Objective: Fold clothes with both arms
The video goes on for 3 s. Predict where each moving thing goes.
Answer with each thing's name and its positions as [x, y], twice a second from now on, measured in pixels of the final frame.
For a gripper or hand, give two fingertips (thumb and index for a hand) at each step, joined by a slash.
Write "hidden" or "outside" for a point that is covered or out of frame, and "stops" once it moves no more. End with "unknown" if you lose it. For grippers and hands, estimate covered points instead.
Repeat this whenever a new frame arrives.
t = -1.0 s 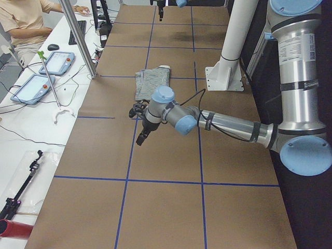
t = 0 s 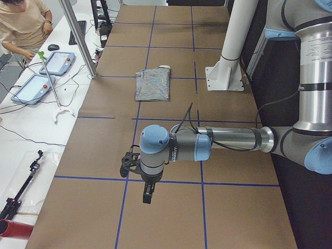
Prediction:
hand on the left: [36, 53]/[34, 58] [40, 47]/[40, 50] [42, 42]/[44, 43] [41, 41]/[43, 42] stops
hand on the right: [45, 33]/[48, 35] [44, 37]/[47, 40] [43, 40]/[45, 43] [41, 40]/[44, 43] stops
robot's left gripper: [148, 200]/[153, 179] [152, 200]/[156, 178] [150, 194]/[155, 174] [147, 187]/[153, 168] stops

